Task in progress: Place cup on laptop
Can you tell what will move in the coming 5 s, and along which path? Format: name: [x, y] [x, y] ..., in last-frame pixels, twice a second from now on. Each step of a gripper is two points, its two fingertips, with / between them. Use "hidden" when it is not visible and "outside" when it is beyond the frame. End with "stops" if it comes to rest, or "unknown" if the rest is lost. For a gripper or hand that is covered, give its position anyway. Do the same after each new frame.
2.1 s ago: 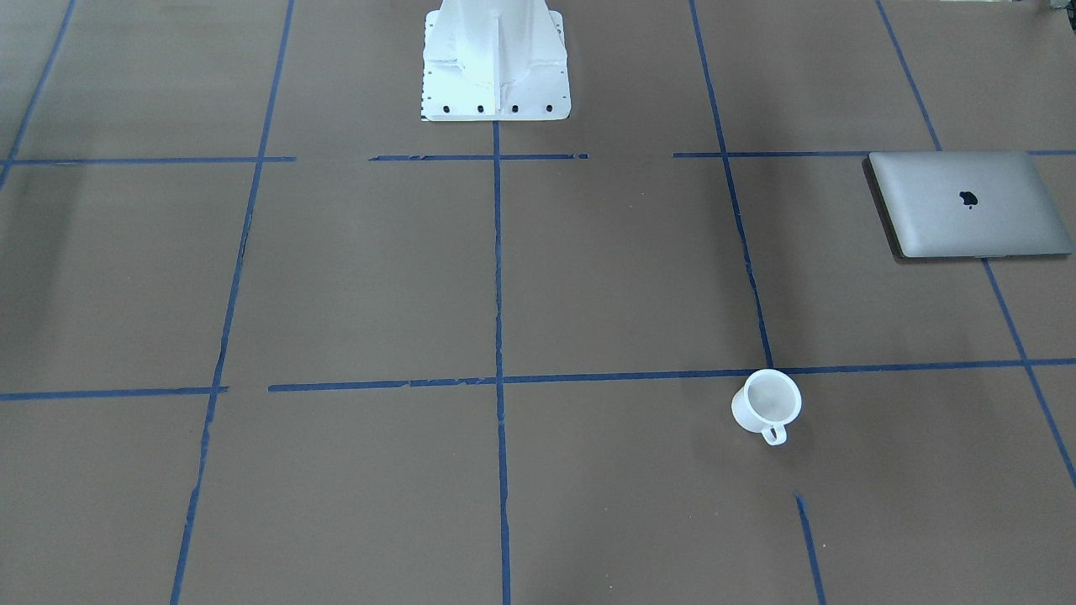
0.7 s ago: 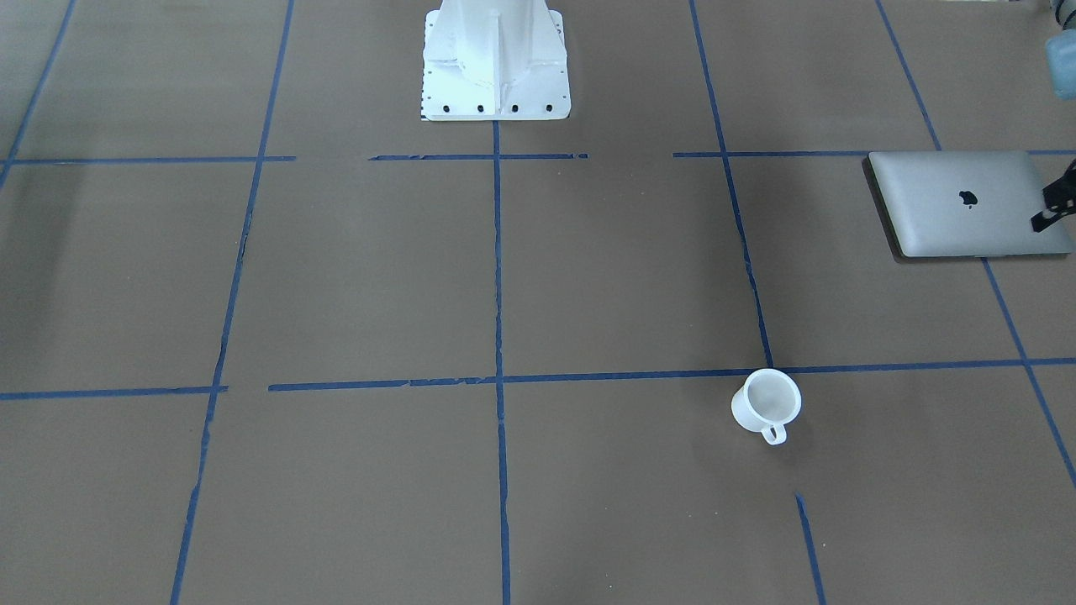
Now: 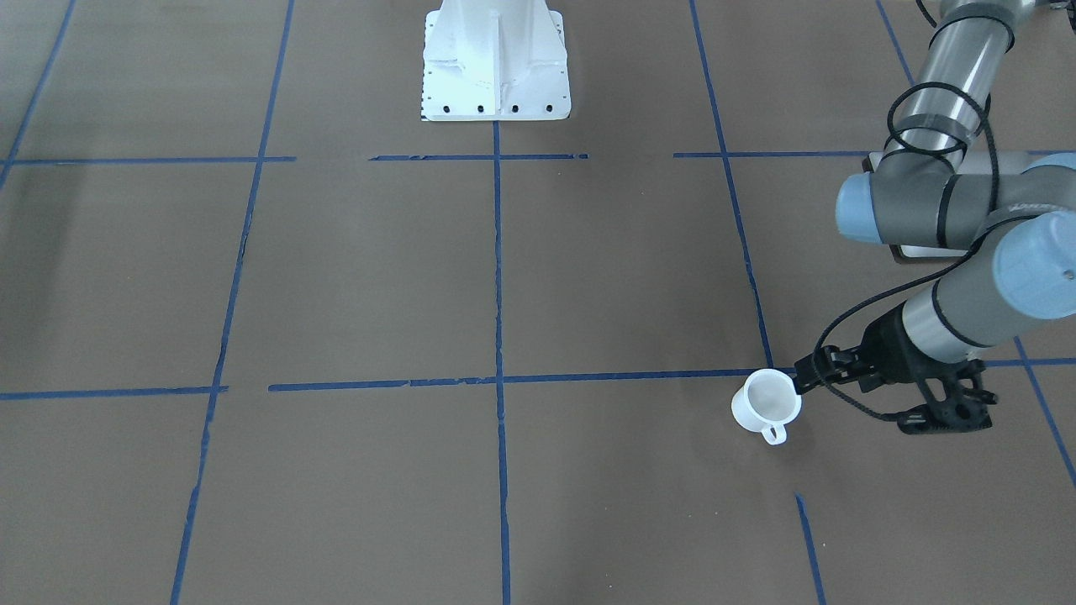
white cup: [767, 403] [767, 403] [767, 403] [769, 400] [771, 397] [830, 339] [906, 264] [968, 203] [979, 193] [990, 183] [996, 178]
robot's left gripper: [860, 384]/[800, 384] [822, 431]/[765, 439] [803, 427]/[755, 434] [787, 430]/[759, 434] [783, 430]/[774, 431] [835, 373]/[826, 372] [908, 284]/[899, 283] [995, 224]/[986, 224] [1013, 199]/[1004, 199] stops

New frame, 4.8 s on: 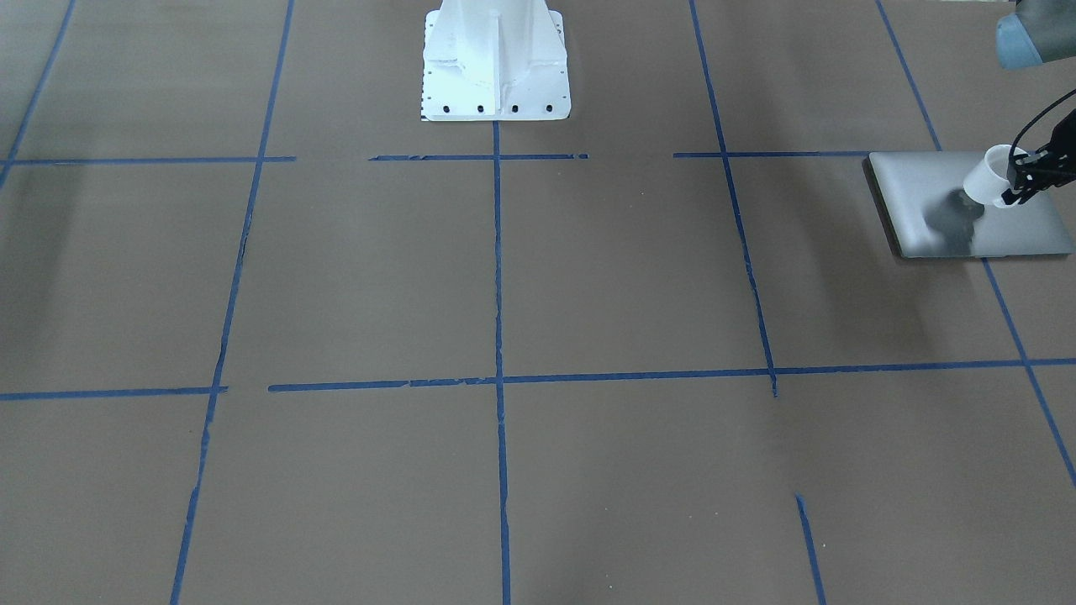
robot's left gripper: [1013, 201]/[1005, 201] [1011, 205]/[1003, 205] [1011, 207]/[1003, 207] [1011, 212]/[1003, 212] [1009, 214]/[999, 214] [1017, 215]/[982, 215] [1068, 201]/[1013, 199] outside outside stops

